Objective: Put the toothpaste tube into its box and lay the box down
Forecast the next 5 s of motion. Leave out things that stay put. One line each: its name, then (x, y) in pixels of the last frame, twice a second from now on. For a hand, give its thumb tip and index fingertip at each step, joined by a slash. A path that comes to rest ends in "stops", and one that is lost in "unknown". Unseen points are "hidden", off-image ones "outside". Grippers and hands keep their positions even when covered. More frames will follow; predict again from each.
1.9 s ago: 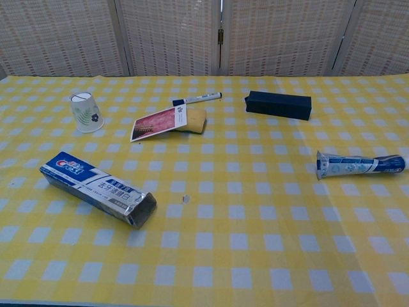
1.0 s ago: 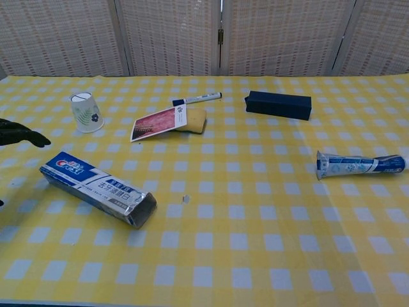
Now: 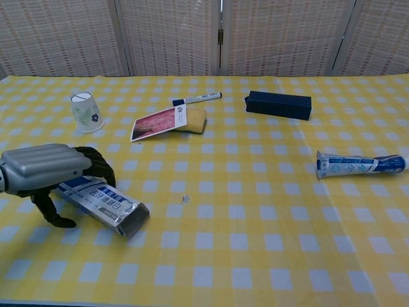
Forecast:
blue and silver toothpaste box: (93, 198) (88, 195) (78, 177) (80, 181) (83, 185) (81, 185) (76, 183) (68, 174) (53, 164) (39, 157) (32, 154)
left robot hand: (74, 224)/(113, 189) (82, 210)/(101, 190) (77, 193)/(91, 169) (72, 195)/(98, 169) (75, 196)/(102, 169) (80, 194)/(98, 169) (79, 192)/(94, 166) (74, 184)/(86, 157) (58, 175)/(68, 146) (43, 168)/(53, 139) (36, 166)/(45, 135)
right robot hand: outside outside outside outside outside outside outside outside outside (403, 162)/(385, 126) (377, 172)/(354, 144)

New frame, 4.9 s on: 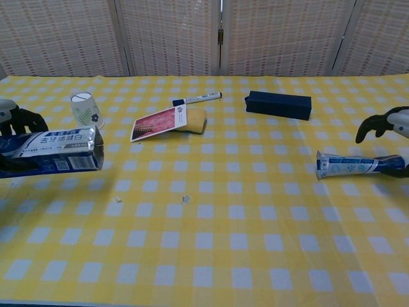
blue and silver toothpaste box: (33, 154) (28, 152) (24, 149) (20, 145) (45, 140) (77, 132) (135, 128) (154, 112) (172, 113) (185, 117) (190, 114)
toothpaste tube with white cap: (363, 165) (363, 165) (360, 156) (357, 140) (368, 68) (381, 1) (355, 3) (328, 3) (303, 3) (284, 2) (269, 1)
left robot hand: (37, 166)/(46, 135) (32, 164)/(40, 133) (27, 161)/(33, 130) (21, 157)/(27, 126) (51, 150)/(53, 120) (86, 142)/(84, 111) (141, 138)/(133, 109) (158, 122)/(148, 93) (175, 123)/(164, 93) (188, 126)/(177, 96) (194, 122)/(182, 94)
right robot hand: (381, 171)/(358, 141) (360, 177)/(341, 153) (352, 164)/(340, 144) (345, 145)/(341, 127) (373, 65)/(363, 56) (399, 0)/(385, 0) (377, 0)/(366, 0) (345, 0)/(335, 0) (319, 0)/(309, 0) (297, 0)/(288, 0) (279, 0)/(273, 0)

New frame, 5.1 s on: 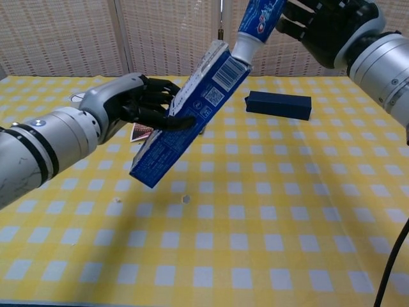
blue and silver toothpaste box: (190, 113) (191, 114) (192, 106) (188, 91) (181, 81) (177, 70) (162, 48) (148, 43) (122, 31) (79, 10) (72, 12)
toothpaste tube with white cap: (267, 1) (264, 2) (251, 9) (228, 26) (219, 32) hidden hidden hidden hidden hidden hidden
left robot hand: (195, 122)/(182, 93) (196, 123)/(183, 95) (196, 114)/(183, 86) (191, 100)/(176, 73) (185, 89)/(169, 63) (181, 75)/(163, 50) (170, 48)/(150, 24) (155, 49)/(133, 21) (129, 38)/(107, 10) (83, 9)/(64, 2) (76, 11)/(55, 0)
right robot hand: (277, 0)/(272, 0) (275, 0)/(269, 0) (265, 0)/(259, 0) (242, 1)/(243, 0) (233, 12)/(242, 1) (238, 5)/(245, 1) (260, 0)/(259, 0) (318, 0)/(317, 0) (345, 16)/(337, 1) (368, 36)/(358, 10) (375, 39)/(365, 13)

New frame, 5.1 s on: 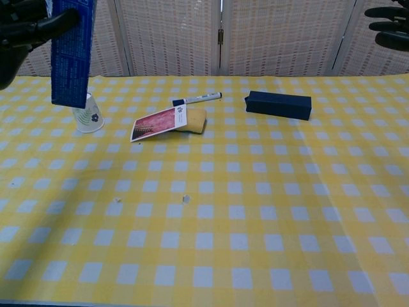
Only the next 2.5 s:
blue and silver toothpaste box: (74, 14) (77, 24) (75, 107) (66, 164) (75, 194) (77, 198)
left robot hand: (78, 15)/(56, 0) (83, 32)/(61, 4) (81, 118)/(71, 82) (76, 175)/(78, 139) (88, 211)/(100, 170) (70, 201)/(89, 142)
right robot hand: (376, 39)/(366, 13) (376, 39)/(366, 12) (391, 77)/(378, 12) (404, 106)/(389, 30) (408, 111)/(397, 35) outside

